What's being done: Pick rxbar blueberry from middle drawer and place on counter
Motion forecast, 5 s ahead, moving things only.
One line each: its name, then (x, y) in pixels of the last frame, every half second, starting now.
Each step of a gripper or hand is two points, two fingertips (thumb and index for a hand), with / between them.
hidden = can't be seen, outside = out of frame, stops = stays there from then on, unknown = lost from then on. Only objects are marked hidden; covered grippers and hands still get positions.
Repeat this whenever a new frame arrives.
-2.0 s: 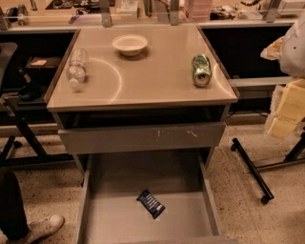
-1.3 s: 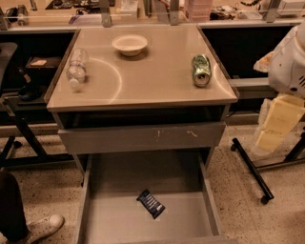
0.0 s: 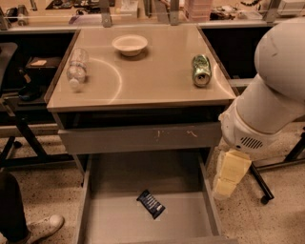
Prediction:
robot gripper with yellow fingers: (219, 197)/(220, 119) (196, 220)/(197, 144) (178, 235)/(178, 165) (174, 236)/(176, 167) (163, 238)/(169, 174) (151, 235)/(163, 179) (149, 234)/(162, 181) (148, 234)/(161, 184) (144, 227)/(159, 183) (143, 227)/(158, 184) (141, 228)/(156, 187)

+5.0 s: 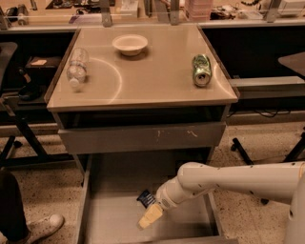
dark blue rxbar blueberry: (151, 204) (151, 204) (151, 204) (151, 204) (151, 204) (151, 204) (151, 204) (147, 208) (143, 214) stops
robot gripper with yellow fingers: (141, 228)/(156, 187) (138, 225)/(156, 187) (136, 224)/(155, 188) (136, 224)/(155, 190) (135, 225)/(154, 191) (135, 225)/(154, 192) (139, 219)/(151, 199) (144, 212)/(147, 206) stops
human hand: outside outside outside (2, 186)/(2, 199) (2, 190)/(5, 202) (2, 189)/(6, 194) (1, 186)/(6, 190) (2, 185)/(1, 198) outside outside outside

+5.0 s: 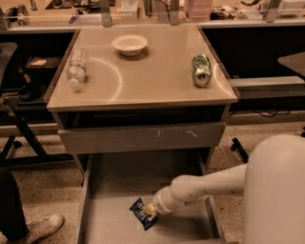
dark blue rxbar blueberry: (143, 213) (147, 202) (151, 198) (150, 201) (150, 200) (151, 192) (152, 187) (150, 180) (147, 168) (144, 152) (142, 129)
robot gripper with yellow fingers: (145, 211)/(147, 208) (149, 198)/(150, 196) (153, 193)/(154, 192) (152, 196)/(154, 194) (152, 194)/(154, 193) (153, 186)/(155, 184) (154, 182)/(155, 180) (152, 174)/(154, 172) (149, 161)/(150, 159) (146, 145)/(147, 143) (144, 122)/(146, 120)

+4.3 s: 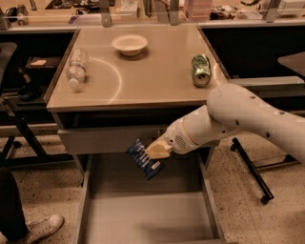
dark blue rxbar blueberry: (145, 159) (143, 137) (141, 114) (141, 93) (140, 81) (136, 77) (134, 75) (133, 74) (133, 74) (135, 77) (137, 79)
robot gripper with yellow fingers: (146, 152)/(148, 150) (144, 130)/(146, 128) (142, 107)/(145, 105) (142, 86)/(144, 85) (140, 73)/(142, 72) (136, 69)/(138, 68) (133, 67)/(135, 66) (131, 67)/(133, 66) (131, 67)/(133, 66) (130, 67)/(135, 65) (126, 71)/(137, 61)

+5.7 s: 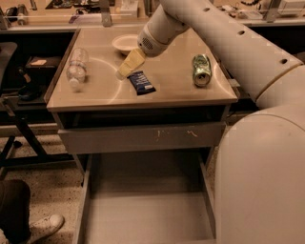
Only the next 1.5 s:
robot gripper with yellow fingers: (119, 77)/(142, 53) (119, 64)/(142, 34) (128, 46)/(151, 15) (137, 36)/(159, 4)

